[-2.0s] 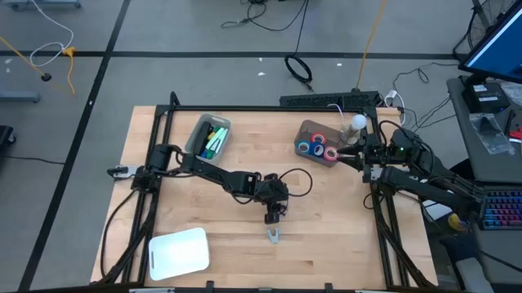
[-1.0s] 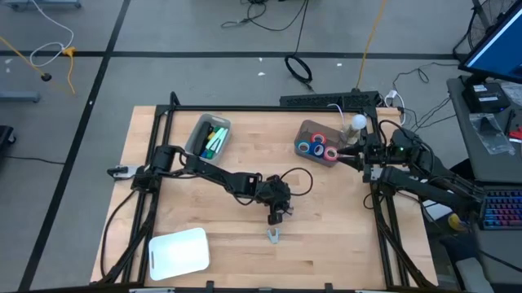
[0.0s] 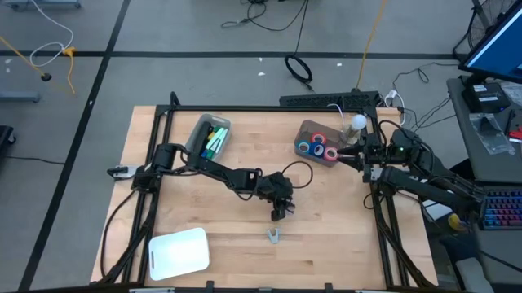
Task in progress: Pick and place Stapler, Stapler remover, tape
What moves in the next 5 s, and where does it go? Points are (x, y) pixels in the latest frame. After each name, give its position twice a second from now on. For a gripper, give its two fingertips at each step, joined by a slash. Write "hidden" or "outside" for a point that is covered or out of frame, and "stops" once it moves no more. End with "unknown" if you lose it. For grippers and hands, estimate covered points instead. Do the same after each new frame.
lavender staple remover: (288, 209) (288, 208) (289, 207) (285, 205) (276, 202) (267, 199) (237, 220) (203, 244) (189, 253) (183, 255) (178, 255)
robot's left gripper: (292, 199)/(293, 204) (292, 198)/(292, 204) (291, 197)/(292, 202) (292, 196)/(293, 200) (293, 196)/(293, 197) (283, 184)/(283, 184) (238, 208)/(238, 208) (191, 238)/(191, 238) (186, 241)/(186, 241) (172, 249)/(172, 249) (173, 245)/(173, 245)

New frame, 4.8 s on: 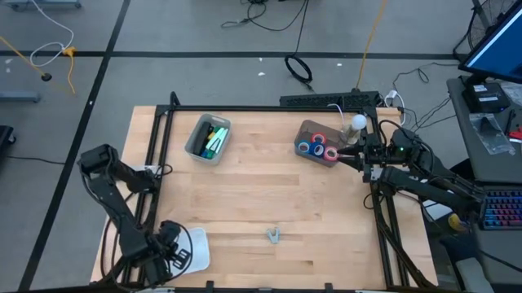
robot's left gripper: (172, 247)/(172, 247) (175, 247)/(175, 247) (175, 247)/(177, 249) (171, 250)/(176, 254) (194, 216)/(195, 220) (190, 191)/(191, 196) (185, 184)/(187, 188) (185, 185)/(186, 189) (181, 179)/(180, 184) (178, 174)/(177, 180) (178, 175)/(177, 180)
robot's right gripper: (337, 158)/(337, 153) (337, 158)/(337, 153) (337, 158)/(337, 153) (337, 157)/(337, 151) (334, 165)/(331, 160) (319, 191)/(316, 186) (298, 225)/(298, 219) (291, 244)/(294, 239) (279, 235)/(284, 234) (276, 232)/(282, 232) (278, 231)/(284, 231)

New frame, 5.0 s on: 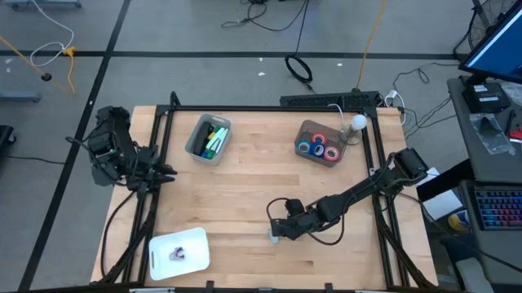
light blue staple remover: (274, 235) (274, 235) (274, 235) (273, 235) (265, 219) (256, 203) (249, 205) (249, 205) (248, 199) stops
robot's left gripper: (178, 175)/(177, 180) (178, 175)/(177, 181) (178, 175)/(176, 181) (178, 176)/(176, 182) (178, 175)/(177, 181) (185, 184)/(184, 190) (212, 193)/(212, 200) (237, 201)/(236, 208) (244, 200)/(243, 207) (249, 198)/(248, 204) (250, 201)/(249, 202)
robot's right gripper: (278, 231)/(284, 231) (276, 231)/(282, 231) (275, 232)/(281, 232) (276, 232)/(277, 232) (273, 224)/(273, 224) (263, 200)/(263, 200) (254, 203)/(254, 203) (253, 201)/(253, 201) (252, 195)/(252, 195) stops

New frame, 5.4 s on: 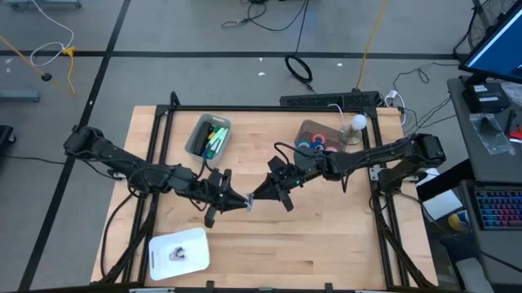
light blue staple remover: (248, 203) (230, 223) (206, 240) (197, 245) stops
robot's left gripper: (249, 204)/(248, 206) (241, 221)/(240, 223) (209, 246)/(210, 247) (197, 240)/(197, 241) (198, 247)/(198, 248) (200, 245)/(201, 248) (201, 246)/(202, 251) (198, 249)/(199, 253) (206, 222)/(207, 225) (212, 210)/(211, 214) (225, 207)/(223, 211)
robot's right gripper: (253, 195)/(252, 193) (263, 207)/(262, 202) (266, 209)/(265, 204) (266, 209)/(265, 204) (265, 206)/(265, 201) (265, 206)/(265, 201) (265, 206)/(265, 201) (265, 206)/(265, 201) (266, 206)/(265, 200) (281, 192)/(279, 186) (308, 184)/(307, 178)

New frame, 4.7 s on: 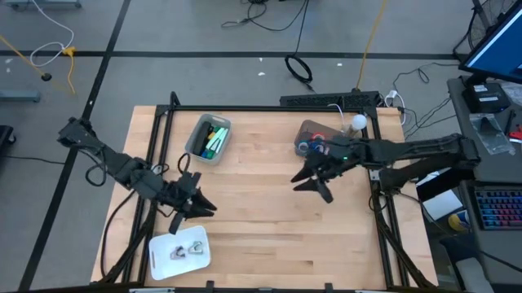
robot's left gripper: (217, 210)/(216, 215) (231, 209)/(229, 214) (221, 197)/(219, 202) (192, 183)/(189, 187) (198, 179)/(196, 183) (203, 180)/(202, 184) stops
robot's right gripper: (292, 189)/(290, 183) (317, 184)/(316, 178) (327, 185)/(324, 180) (325, 179)/(324, 173) (324, 176)/(323, 170) (321, 180)/(319, 174) (319, 182)/(318, 177) (323, 184)/(321, 178) stops

